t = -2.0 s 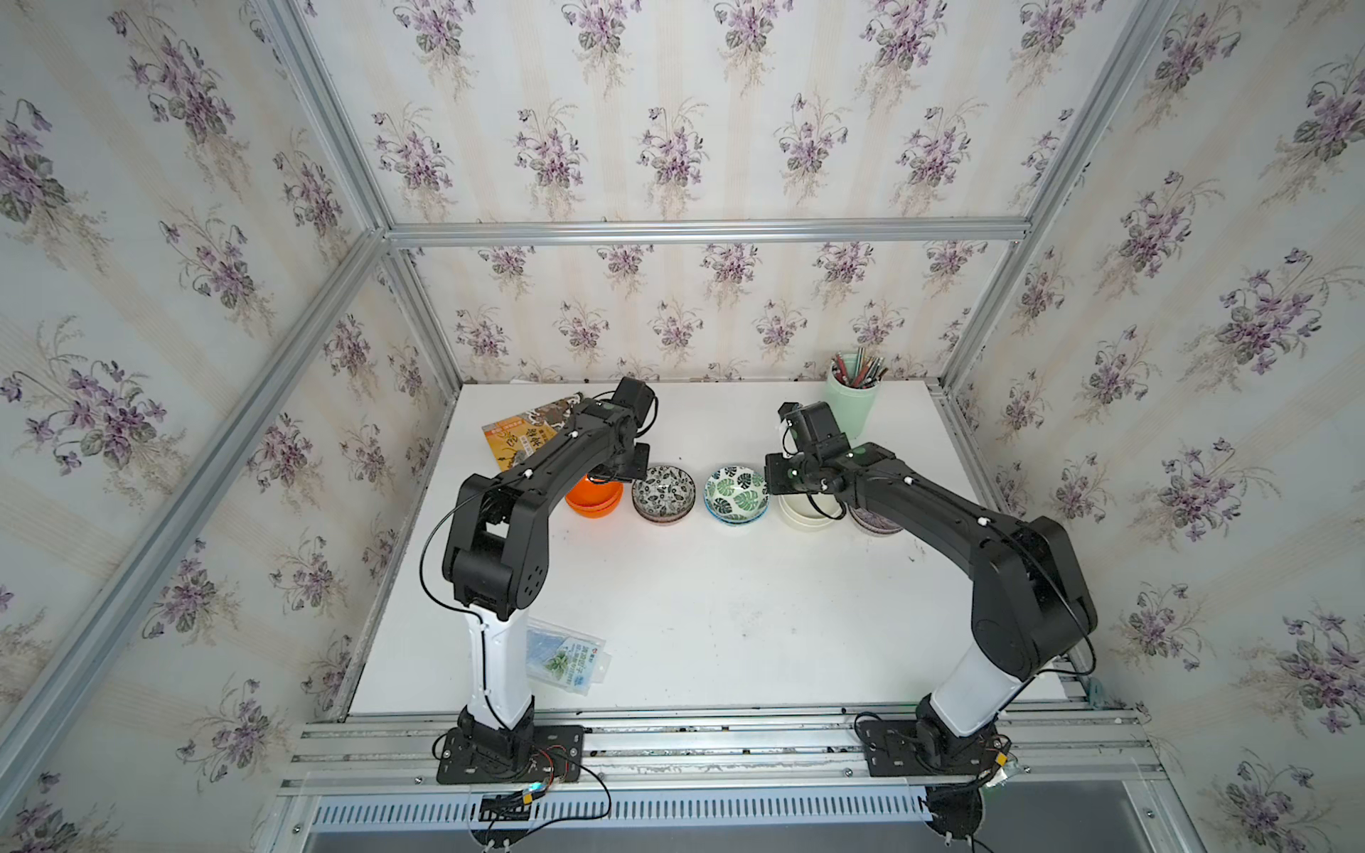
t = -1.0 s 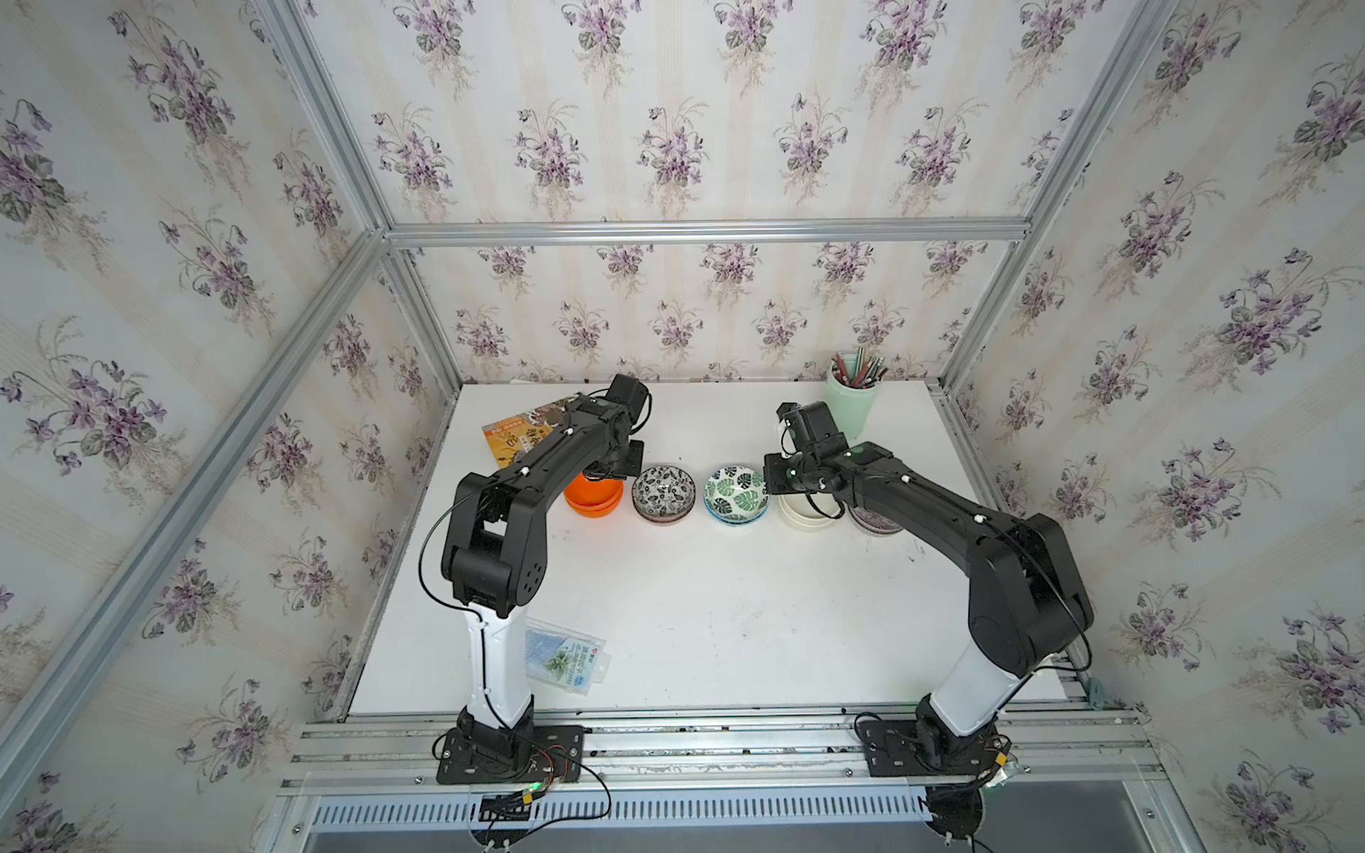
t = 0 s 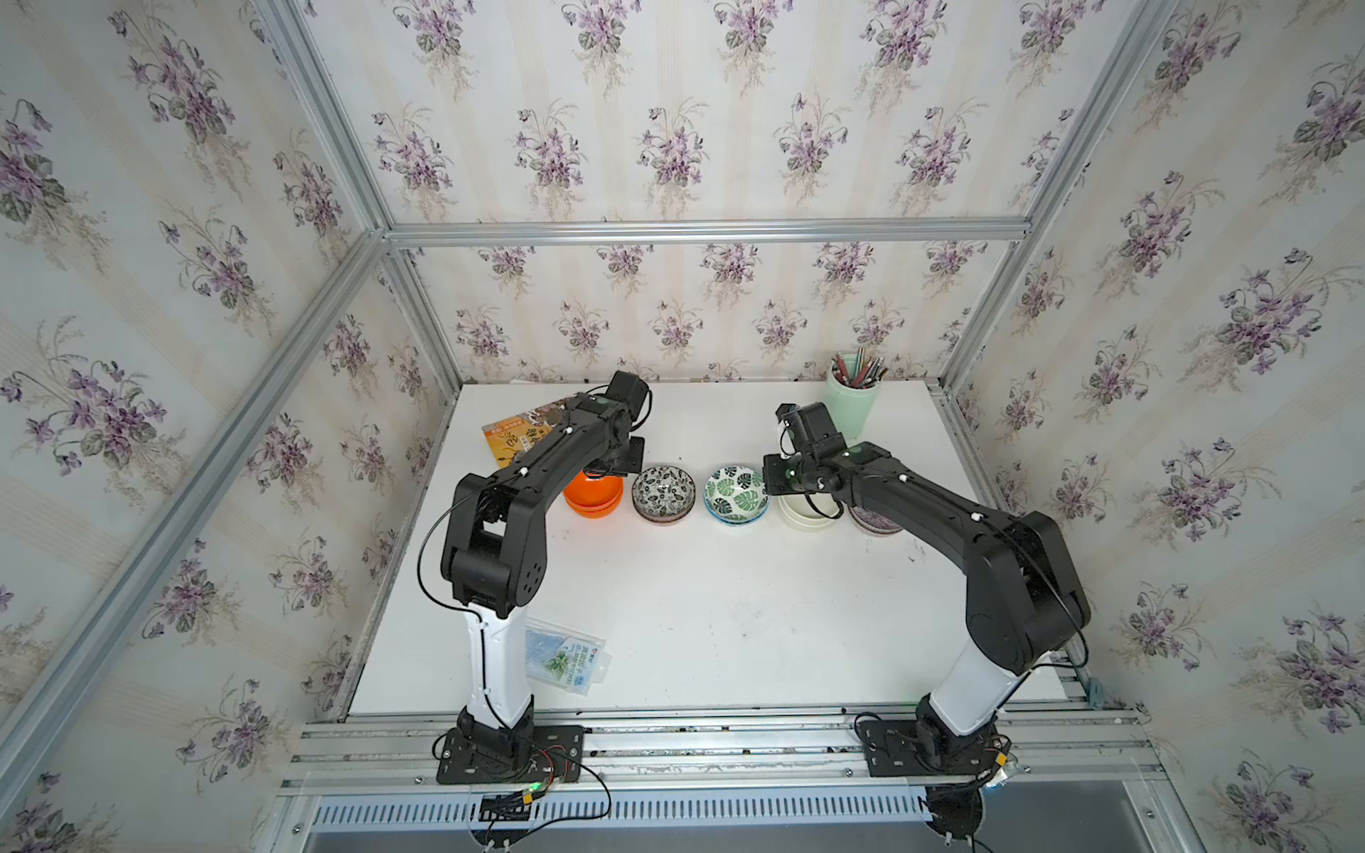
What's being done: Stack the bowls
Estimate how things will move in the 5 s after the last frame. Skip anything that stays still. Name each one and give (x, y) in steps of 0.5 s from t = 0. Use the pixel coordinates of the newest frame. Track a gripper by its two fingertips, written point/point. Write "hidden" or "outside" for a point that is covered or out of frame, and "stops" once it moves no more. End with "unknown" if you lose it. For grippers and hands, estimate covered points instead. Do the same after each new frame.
robot's left gripper: (614, 467)/(619, 468) (586, 467)/(591, 468) (561, 471)/(566, 471) (564, 469)/(569, 469) (542, 458)/(584, 454) (523, 477)/(565, 469) (511, 489)/(554, 482) stops
robot's right gripper: (766, 476)/(772, 475) (766, 479)/(773, 479) (766, 479)/(772, 478) (766, 479)/(772, 479) (756, 465)/(803, 463) (870, 445)/(920, 460) (883, 465)/(935, 477) (873, 474)/(924, 480) (856, 493)/(909, 490) stops

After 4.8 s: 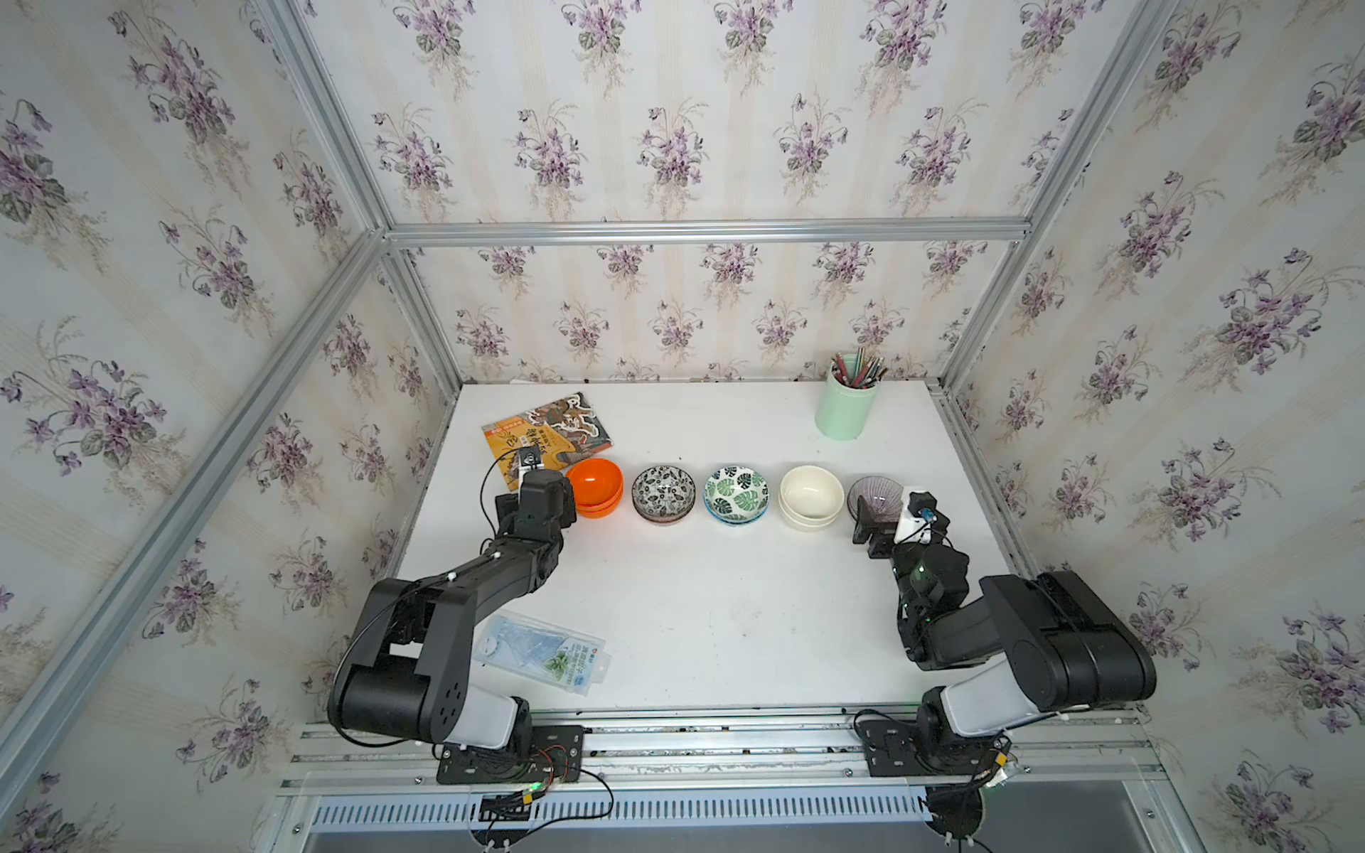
robot's left gripper: (513, 497)/(557, 490) (513, 497)/(557, 490) (519, 493)/(570, 491) (506, 494)/(558, 490) (503, 510)/(555, 504) (501, 500)/(553, 494) (498, 498)/(551, 490) (513, 438)/(551, 433) (548, 489)/(583, 483) (562, 498)/(593, 494) (568, 500)/(590, 496)

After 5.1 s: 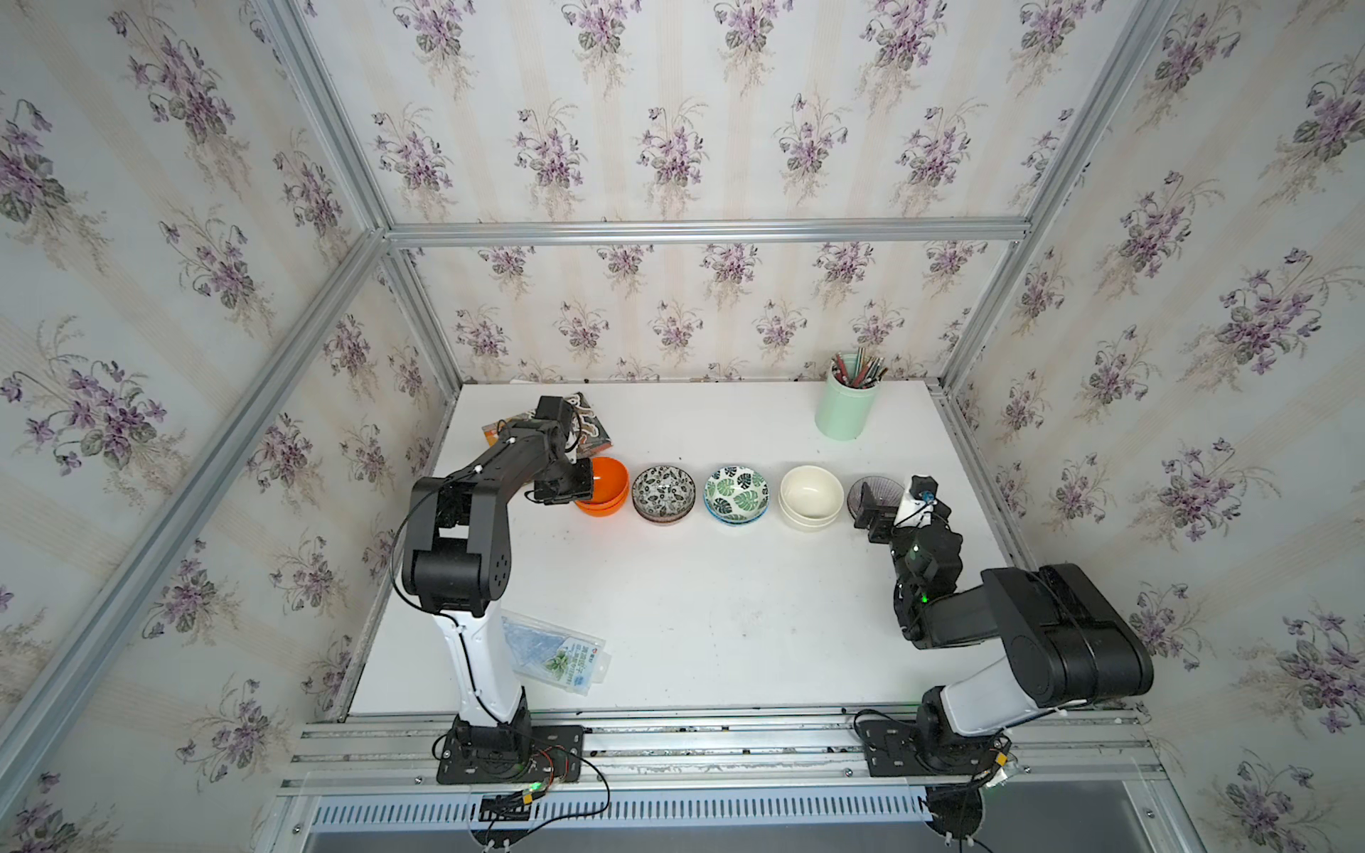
robot's left gripper: (569, 500)/(590, 497) (569, 501)/(588, 498) (571, 503)/(589, 501) (574, 509)/(590, 506) (544, 491)/(593, 484) (496, 504)/(548, 493) (467, 517)/(520, 497) (474, 514)/(526, 495) (490, 507)/(543, 496) (504, 508)/(558, 502) (504, 496)/(558, 491)

